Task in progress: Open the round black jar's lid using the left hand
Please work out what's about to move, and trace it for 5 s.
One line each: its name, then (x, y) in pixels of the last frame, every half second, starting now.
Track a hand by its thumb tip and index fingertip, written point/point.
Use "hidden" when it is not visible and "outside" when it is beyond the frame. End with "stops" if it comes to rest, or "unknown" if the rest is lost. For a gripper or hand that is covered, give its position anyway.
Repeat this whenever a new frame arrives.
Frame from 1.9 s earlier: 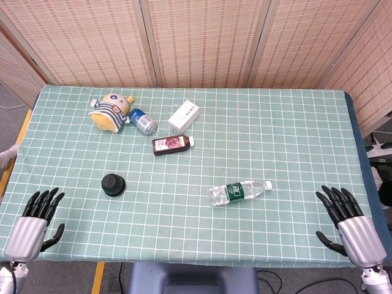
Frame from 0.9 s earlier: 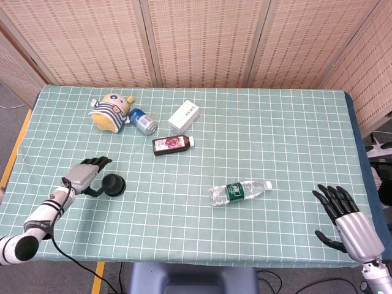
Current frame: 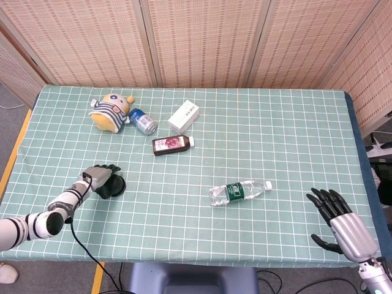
round black jar lid: (113, 184) (113, 184) (112, 185) (111, 187) (110, 189) (114, 183) (124, 165) (118, 151) (116, 177) (92, 156) (51, 156)
round black jar base with dice: (115, 186) (115, 186) (114, 187) (113, 189) (112, 190) (116, 184) (128, 166) (127, 151) (122, 179) (94, 157) hidden
left hand: (110, 194)/(120, 169) (109, 195)/(119, 171) (108, 196)/(119, 172) (107, 198)/(117, 176) (105, 200)/(116, 177) (108, 195)/(118, 171) (121, 178)/(125, 154) (118, 165)/(120, 140) (114, 188)/(123, 165) (86, 170)/(99, 145) (61, 167)/(59, 144)

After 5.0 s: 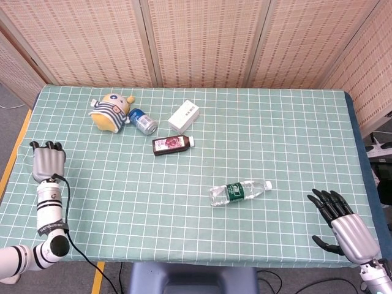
round black jar lid: (51, 156) (96, 170) (112, 189) (113, 194) stops
round black jar base with dice: hidden (99, 171) (115, 189) (116, 195) (114, 196) stops
left hand: (61, 167)/(59, 144) (94, 183)/(99, 157) (109, 199)/(117, 176) (110, 204)/(119, 182) (107, 205)/(118, 183) (105, 205)/(116, 180) (105, 205)/(118, 178) (107, 206)/(119, 179) (107, 206)/(119, 179) (107, 206)/(119, 177) (104, 204)/(116, 177)

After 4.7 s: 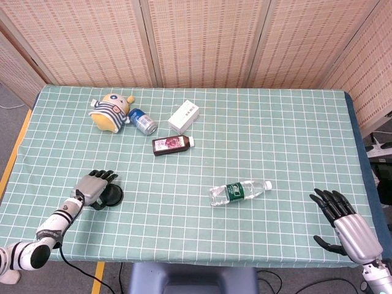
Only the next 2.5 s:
round black jar lid: (111, 194) (111, 193) (111, 191) (99, 182) (86, 184) (82, 188)
left hand: (105, 204)/(118, 175) (104, 203)/(116, 178) (106, 201)/(115, 178) (94, 192)/(100, 169) (82, 193)/(87, 171) (76, 196)/(81, 168)

